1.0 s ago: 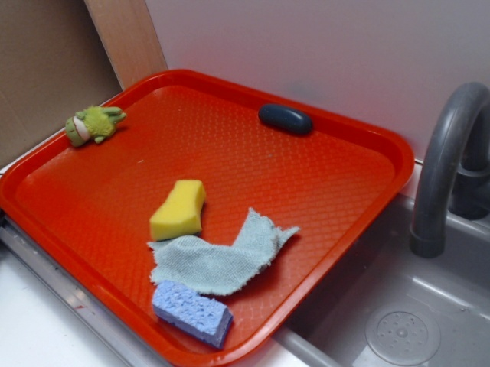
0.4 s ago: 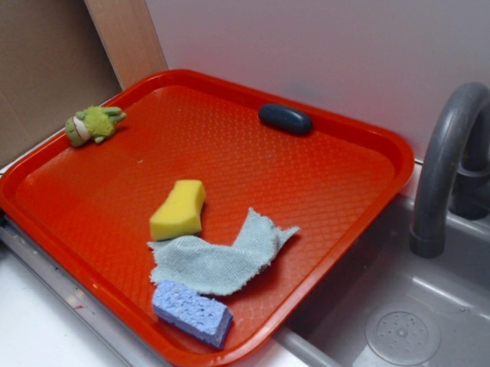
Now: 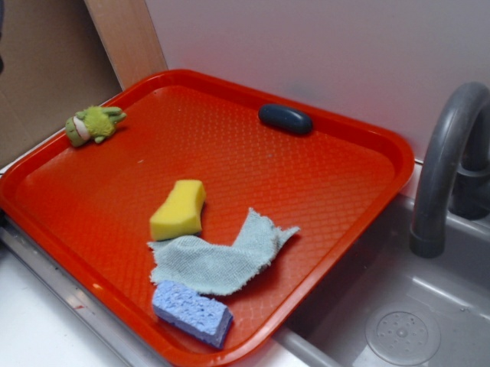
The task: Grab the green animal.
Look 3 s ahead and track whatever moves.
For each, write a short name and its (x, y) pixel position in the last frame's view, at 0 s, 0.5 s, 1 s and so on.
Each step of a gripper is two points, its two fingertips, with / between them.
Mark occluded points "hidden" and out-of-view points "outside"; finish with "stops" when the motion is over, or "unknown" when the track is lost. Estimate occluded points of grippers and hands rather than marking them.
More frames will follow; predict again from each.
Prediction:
green plush animal: (94, 125) (94, 125) (94, 125) (94, 125) (94, 127) (87, 124) (67, 107)
robot's right gripper: outside (39, 58)/(57, 79) (80, 90)/(96, 115) (87, 103)/(105, 129) (98, 117)/(110, 136) (97, 121)/(106, 137) (50, 71)/(67, 85)

